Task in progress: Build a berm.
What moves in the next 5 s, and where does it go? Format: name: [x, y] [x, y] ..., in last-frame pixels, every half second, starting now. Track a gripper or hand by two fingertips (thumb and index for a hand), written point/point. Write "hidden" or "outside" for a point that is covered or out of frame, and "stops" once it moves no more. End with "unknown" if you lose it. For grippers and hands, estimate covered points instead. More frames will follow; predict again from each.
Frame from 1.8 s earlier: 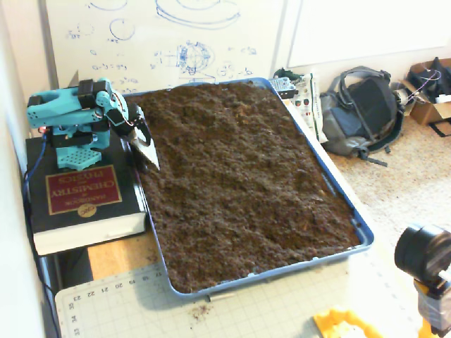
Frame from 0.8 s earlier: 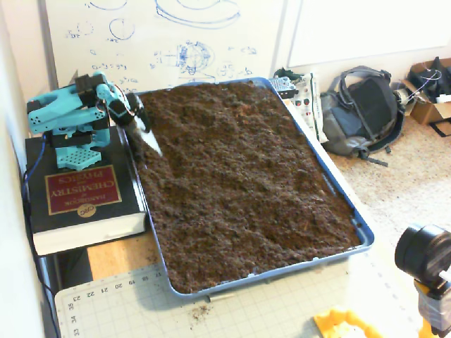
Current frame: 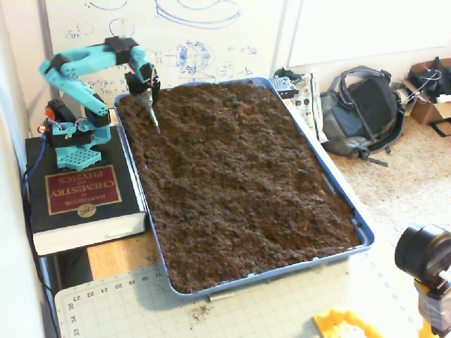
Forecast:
white scraper blade: [149, 113] [149, 113] [150, 118] [155, 122] [167, 125] [177, 119] [186, 98] [173, 105] [158, 123] [166, 124] [182, 118]
robot gripper: [148, 108]/[152, 107] [150, 110]/[154, 110] [151, 114]/[156, 115] [157, 118]/[161, 119] [169, 121]/[173, 122] [179, 115]/[183, 115] [188, 95]/[193, 94] [175, 101]/[180, 101] [160, 118]/[164, 119] [168, 120]/[172, 120] [185, 114]/[189, 113]

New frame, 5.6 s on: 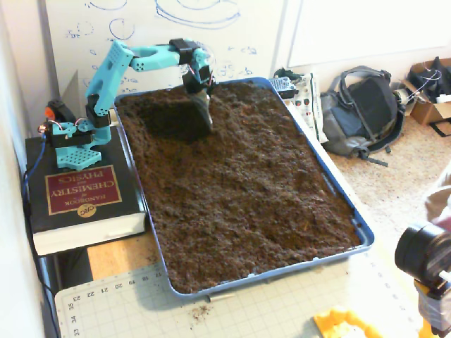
white scraper blade: [202, 111] [188, 134] [175, 158] [171, 165] [178, 164] [184, 164] [197, 161] [219, 139] [202, 149] [177, 168] [186, 185]
robot gripper: [204, 106]/[209, 105] [191, 129]/[195, 129] [177, 152]/[181, 152] [174, 159]/[178, 160] [180, 158]/[185, 159] [188, 159]/[192, 160] [200, 156]/[204, 157] [221, 134]/[226, 133] [203, 143]/[208, 143] [178, 163]/[183, 163] [188, 180]/[193, 180]

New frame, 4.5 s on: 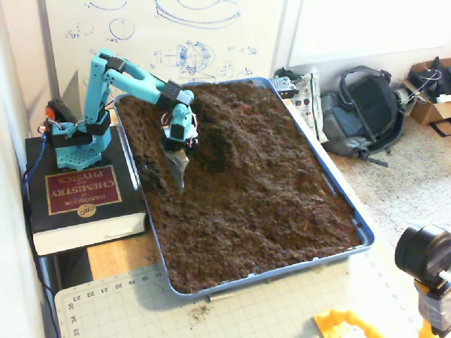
white scraper blade: [177, 168] [186, 185] [194, 189] [205, 184] [242, 155] [197, 136] [168, 127] [154, 119] [157, 119] [165, 121] [180, 115]
robot gripper: [178, 163]/[183, 163] [188, 180]/[193, 180] [195, 183]/[200, 183] [207, 178]/[212, 179] [245, 152]/[249, 149] [199, 130]/[204, 130] [171, 122]/[175, 123] [156, 115]/[161, 116] [160, 115]/[164, 116] [167, 117]/[172, 117] [182, 110]/[187, 110]
hand on the right: outside [331, 90]/[318, 90] [220, 98]/[211, 102] [342, 84]/[332, 82] [416, 82]/[408, 77] outside outside outside outside outside outside

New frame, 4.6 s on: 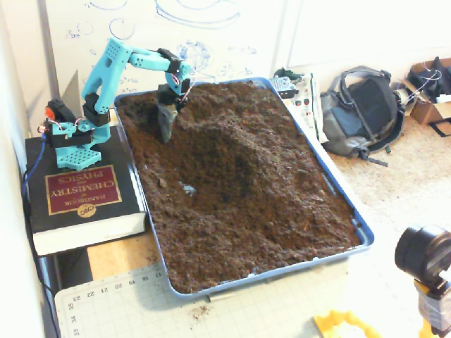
white scraper blade: [166, 122] [184, 113] [201, 104] [214, 93] [163, 132] [171, 141] [196, 130] [219, 116] [244, 101] [250, 99] [244, 110]
robot gripper: [168, 117]/[173, 118] [185, 108]/[190, 108] [202, 100]/[207, 98] [214, 89]/[218, 86] [165, 126]/[170, 127] [173, 136]/[178, 136] [198, 126]/[203, 125] [219, 111]/[224, 109] [240, 97]/[244, 94] [244, 95]/[247, 92] [238, 106]/[242, 103]

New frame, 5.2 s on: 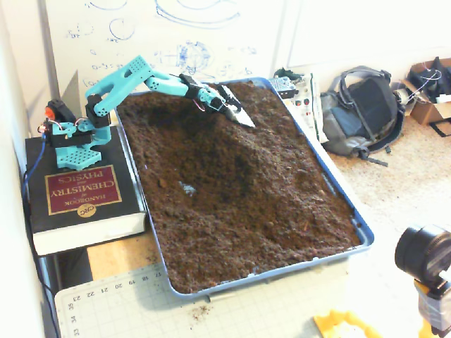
white scraper blade: [241, 115] [237, 114] [234, 112] [240, 118] [260, 137] [255, 139] [247, 138] [248, 133] [248, 127] [274, 125] [279, 150]
robot gripper: [237, 111]/[240, 108] [234, 109]/[238, 106] [231, 107]/[235, 104] [237, 114]/[241, 111] [256, 134]/[260, 131] [253, 138]/[258, 135] [247, 136]/[251, 134] [246, 129]/[251, 126] [246, 121]/[250, 119] [271, 123]/[275, 120] [277, 149]/[280, 146]

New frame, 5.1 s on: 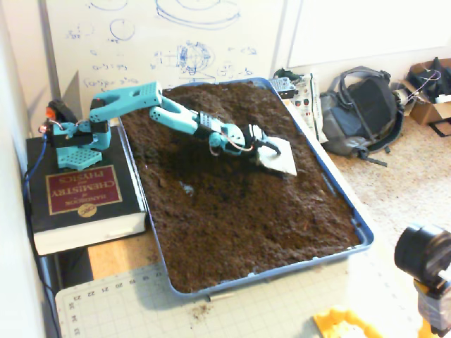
white scraper blade: [278, 156] [273, 165] [262, 165] [251, 164] [240, 161] [227, 147] [215, 133] [179, 137] [154, 133] [146, 136] [158, 143]
robot gripper: [276, 156]/[279, 152] [271, 167]/[275, 163] [261, 165]/[266, 163] [252, 164]/[256, 162] [241, 160]/[246, 158] [228, 144]/[233, 142] [215, 129]/[220, 127] [179, 134]/[184, 132] [155, 127]/[160, 127] [149, 129]/[153, 130] [161, 136]/[165, 138]
hand on the left: outside outside outside outside [362, 90]/[353, 96] outside outside [350, 96]/[345, 103] outside outside outside
hand on the right: outside outside outside outside [363, 123]/[355, 135] [312, 113]/[302, 121] [261, 103]/[250, 107] outside outside outside outside

